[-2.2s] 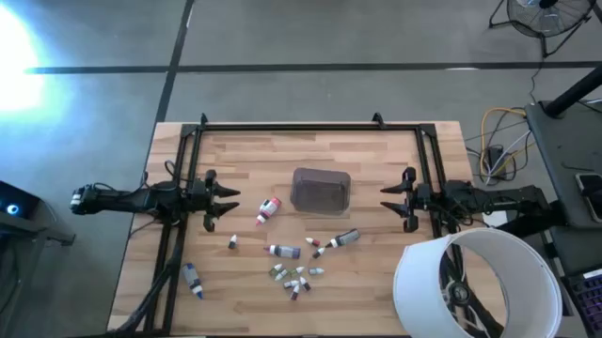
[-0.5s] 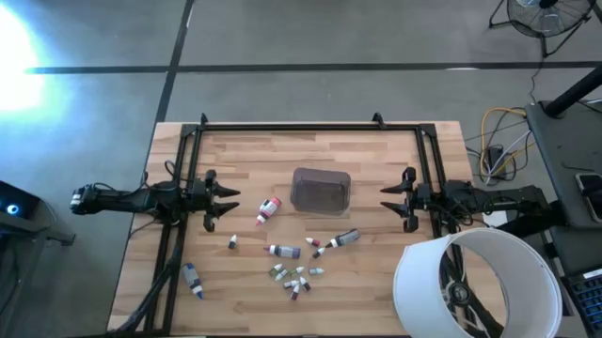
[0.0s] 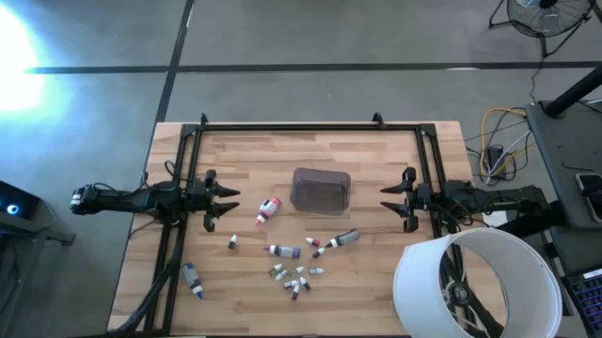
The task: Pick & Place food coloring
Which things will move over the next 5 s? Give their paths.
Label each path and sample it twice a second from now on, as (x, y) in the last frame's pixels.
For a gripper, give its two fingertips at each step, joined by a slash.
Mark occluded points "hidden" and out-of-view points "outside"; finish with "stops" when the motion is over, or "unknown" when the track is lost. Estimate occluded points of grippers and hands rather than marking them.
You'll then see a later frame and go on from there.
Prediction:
robot's left gripper: (242, 197)/(242, 204) (242, 197)/(242, 204) (242, 197)/(242, 204) (242, 197)/(242, 204) (242, 197)/(242, 204) (242, 197)/(242, 204) (242, 196)/(242, 204) (242, 196)/(242, 203) (238, 189)/(236, 192) (236, 187)/(233, 189) (236, 182)/(233, 182)
robot's right gripper: (380, 202)/(380, 192) (380, 202)/(380, 192) (380, 202)/(380, 192) (380, 202)/(380, 192) (380, 202)/(380, 192) (380, 202)/(380, 192) (380, 202)/(380, 192) (383, 190)/(383, 183) (382, 183)/(381, 177) (379, 180)/(377, 177) (381, 173)/(378, 176)

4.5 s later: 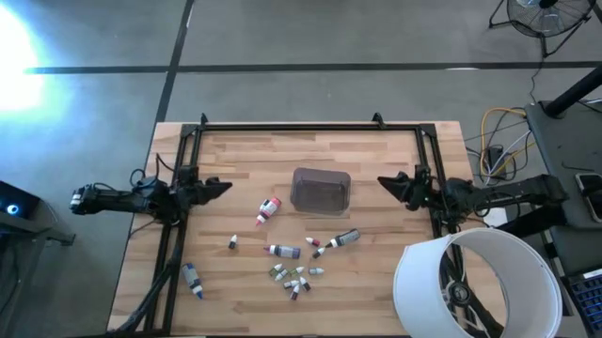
robot's left gripper: (236, 187)/(233, 189) (236, 182)/(233, 182) (240, 181)/(239, 182) (250, 198)/(254, 200) (257, 210)/(263, 213) (261, 217)/(267, 221) (262, 214)/(269, 217) (265, 220)/(272, 223) stops
robot's right gripper: (379, 180)/(377, 177) (381, 173)/(378, 176) (380, 173)/(377, 174) (370, 182)/(370, 183) (369, 196)/(374, 195) (372, 201)/(378, 199) stops

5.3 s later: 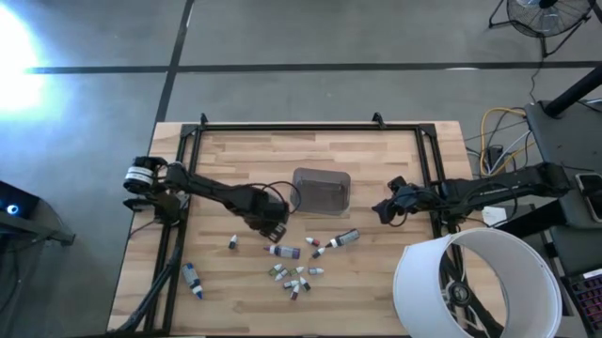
pink food coloring bottle: hidden hidden (230, 259) (222, 263) (212, 269) (213, 271) (214, 271) (218, 271) (222, 271) (226, 272) (229, 274)
robot's left gripper: (262, 226)/(266, 229) (229, 235)/(232, 239) (218, 254)/(221, 257) (213, 264)/(217, 268) (201, 271)/(205, 274) (207, 274)/(212, 278) (206, 272)/(211, 277) (213, 270)/(218, 275) (215, 271)/(220, 276) (216, 273)/(221, 277) (220, 275)/(225, 278)
robot's right gripper: (372, 209)/(378, 206) (368, 223)/(374, 221) (352, 223)/(357, 220) (347, 218)/(350, 215) stops

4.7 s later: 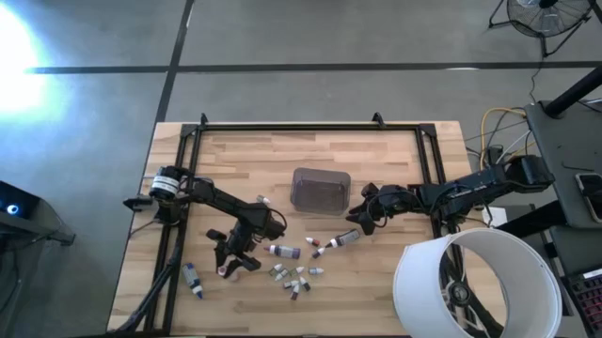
pink food coloring bottle: (227, 273) (230, 274) (234, 276) (236, 275) (238, 272) (227, 269) (220, 268) stops
robot's left gripper: (219, 274)/(223, 278) (219, 273)/(223, 277) (224, 278)/(229, 281) (225, 276)/(230, 280) (228, 277)/(233, 281) (214, 272)/(219, 276) (206, 268)/(211, 273) (204, 265)/(213, 275) (210, 252)/(224, 263) (256, 219)/(269, 229) (295, 177)/(311, 186)

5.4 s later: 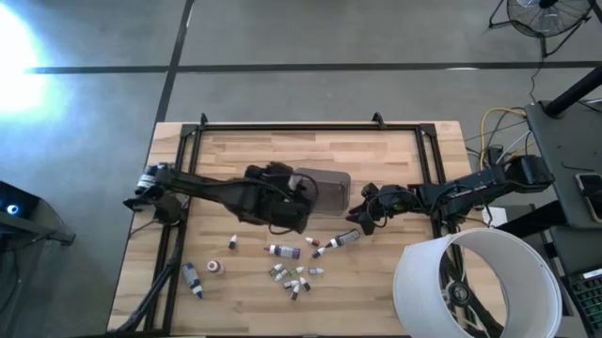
robot's left gripper: (282, 170)/(299, 177) (255, 180)/(269, 185) (259, 193)/(265, 198) (266, 204)/(262, 213) (266, 201)/(263, 209) (266, 200)/(264, 208) (267, 202)/(264, 210) (266, 206)/(265, 214) stops
robot's right gripper: (346, 218)/(349, 213) (346, 218)/(349, 213) (346, 215)/(348, 210) (338, 204)/(340, 204) (330, 196)/(330, 195) (345, 237)/(342, 227) (340, 251)/(335, 241) (333, 250)/(327, 233) (338, 250)/(334, 235) (336, 254)/(332, 242) (337, 252)/(333, 244)

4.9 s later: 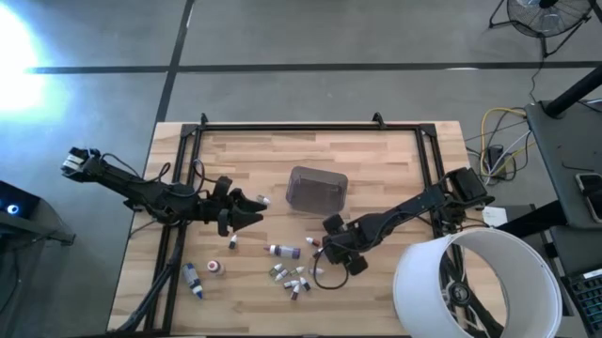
black food coloring bottle: hidden hidden (323, 205) (327, 197) (330, 190) (323, 185) (314, 186) hidden hidden (312, 186) (312, 189)
robot's right gripper: (337, 253)/(332, 243) (332, 249)/(330, 243) (312, 184)/(315, 179) (330, 173)/(334, 170) (331, 177)/(336, 174) (323, 183)/(329, 178) (318, 191)/(322, 186) (313, 194)/(320, 183) (310, 199)/(315, 185) (310, 215)/(313, 201) (316, 217)/(316, 216)

